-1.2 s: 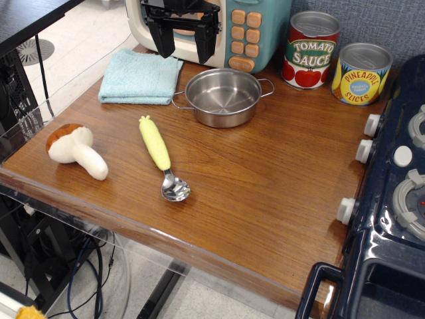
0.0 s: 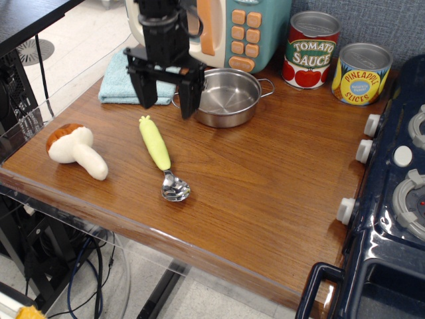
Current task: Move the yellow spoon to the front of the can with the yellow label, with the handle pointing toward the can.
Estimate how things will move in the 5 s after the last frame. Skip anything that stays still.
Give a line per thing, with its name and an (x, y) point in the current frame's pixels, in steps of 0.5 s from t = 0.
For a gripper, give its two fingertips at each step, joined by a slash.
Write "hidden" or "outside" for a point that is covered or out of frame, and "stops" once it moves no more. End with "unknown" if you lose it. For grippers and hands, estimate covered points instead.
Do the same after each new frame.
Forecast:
yellow-handled spoon: (162, 159) (162, 159) (162, 159) (160, 156) (167, 139) (175, 122) (234, 121) (306, 124) (328, 136) (331, 139) (331, 139)
black robot gripper: (147, 108)/(187, 118) (137, 135)/(181, 141) (129, 147)/(175, 150) (150, 145)/(174, 147) (157, 128)/(183, 130) (165, 110)/(192, 113) (224, 111)/(250, 114) (295, 117)/(321, 120) (318, 129)/(343, 133) (319, 129)/(353, 135) (314, 116)/(359, 123)

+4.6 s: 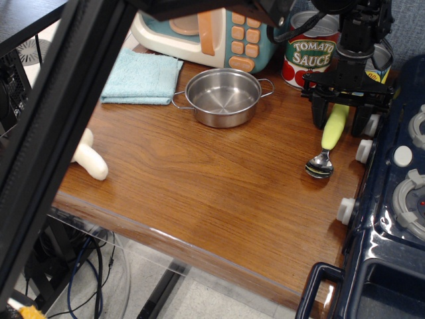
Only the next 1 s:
black robot gripper: (318, 129)/(355, 136) (313, 112)/(360, 120) (302, 96)/(348, 109)

